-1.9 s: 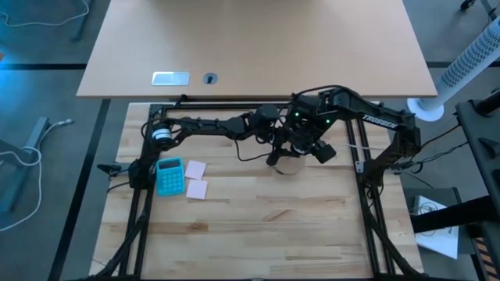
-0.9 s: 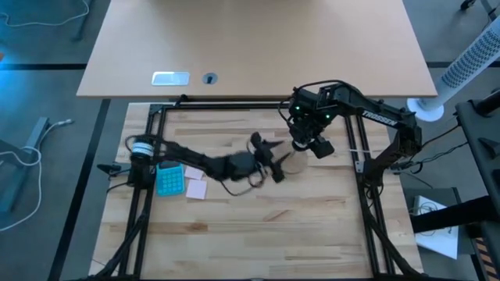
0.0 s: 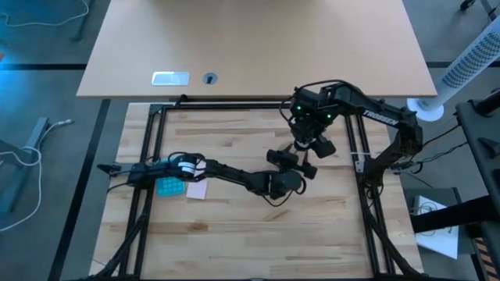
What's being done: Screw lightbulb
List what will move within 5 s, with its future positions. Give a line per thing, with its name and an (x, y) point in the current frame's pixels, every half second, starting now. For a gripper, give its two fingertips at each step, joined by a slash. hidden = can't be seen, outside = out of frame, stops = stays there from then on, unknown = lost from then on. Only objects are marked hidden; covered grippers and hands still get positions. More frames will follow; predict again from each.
white lightbulb: (302, 144) (302, 144) (302, 144) (303, 144) (308, 145) (310, 148) (313, 151) (311, 151) (313, 148) (315, 130) (320, 125)
lamp socket on round wooden base: (292, 158) (292, 158) (292, 158) (293, 158) (293, 161) (287, 169) (281, 176) (274, 178) (274, 180) (287, 176) (297, 179)
robot's left gripper: (292, 143)/(307, 148) (292, 140)/(306, 144) (294, 138)/(308, 143) (298, 138)/(306, 140) (307, 140)/(314, 145) (311, 152)/(314, 160) (307, 165)/(304, 172) (298, 169)/(293, 173) (298, 169)/(295, 174) (308, 167)/(307, 176) (309, 163)/(311, 172)
robot's right gripper: (304, 151)/(296, 139) (304, 151)/(296, 139) (304, 151)/(296, 140) (303, 151)/(295, 139) (310, 152)/(301, 141) (317, 155)/(306, 143) (315, 162)/(303, 150) (310, 162)/(298, 149) (313, 160)/(302, 146) (312, 137)/(306, 123) (317, 135)/(316, 124)

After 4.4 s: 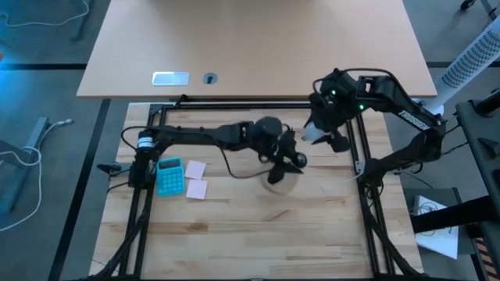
white lightbulb: (314, 132) (320, 125) (320, 126) (326, 126) (331, 127) (335, 128) (335, 133) (335, 135) (335, 129) (335, 129) (335, 135)
lamp socket on round wooden base: (284, 175) (298, 180) (296, 176) stops
robot's left gripper: (305, 164)/(303, 172) (311, 165)/(312, 173) (310, 163)/(312, 172) (310, 164)/(312, 172) (309, 164)/(311, 172) (306, 168)/(308, 177) (299, 161)/(302, 174) (280, 156)/(283, 171) (262, 136)/(268, 150) (241, 125)/(245, 141) (211, 126)/(214, 140)
robot's right gripper: (311, 142)/(304, 128) (315, 133)/(314, 120) (321, 140)/(321, 129) (327, 140)/(327, 130) (336, 135)/(334, 126) (334, 135)/(334, 124) (329, 132)/(331, 119) (310, 144)/(310, 127) (322, 131)/(319, 114) (373, 129)/(368, 106) (340, 134)/(338, 112)

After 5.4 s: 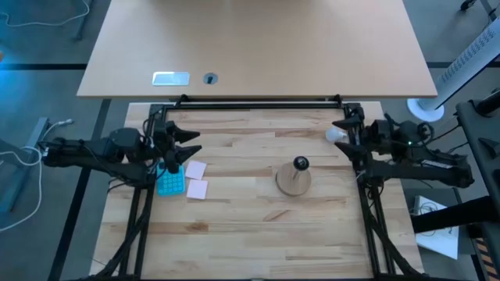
robot's left gripper: (201, 135)/(202, 147) (206, 139)/(208, 151) (211, 143)/(214, 155) (200, 137)/(203, 150) (200, 144)/(201, 157) (203, 150)/(203, 162) (202, 144)/(203, 156) (193, 144)/(192, 156) (189, 143)/(188, 155) stops
robot's right gripper: (332, 143)/(330, 124) (336, 148)/(333, 131) (328, 153)/(325, 137) (324, 172)/(319, 154) (322, 171)/(320, 153) (317, 177)/(312, 166) (329, 188)/(321, 170) (336, 187)/(327, 169) (334, 178)/(326, 160) (330, 177)/(323, 160) (322, 182)/(315, 166)

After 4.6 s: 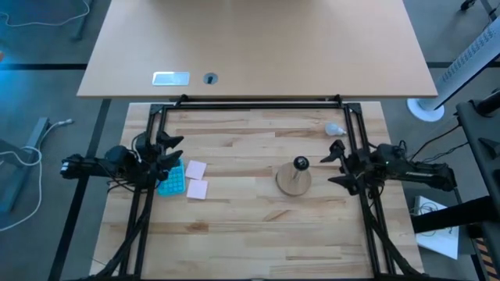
robot's left gripper: (184, 138)/(183, 151) (188, 141)/(189, 154) (191, 147)/(189, 160) (196, 151)/(195, 164) (196, 150)/(195, 164) (199, 153)/(199, 166) (203, 156)/(203, 169) (199, 150)/(200, 164) (201, 158)/(201, 171) (200, 163)/(198, 178) (201, 166)/(199, 180)
robot's right gripper: (327, 179)/(320, 162) (323, 181)/(316, 165) (323, 174)/(318, 156) (323, 174)/(317, 158) (321, 175)/(316, 159) (319, 177)/(314, 162) (319, 177)/(314, 162) (322, 183)/(315, 167) (325, 191)/(316, 176) stops

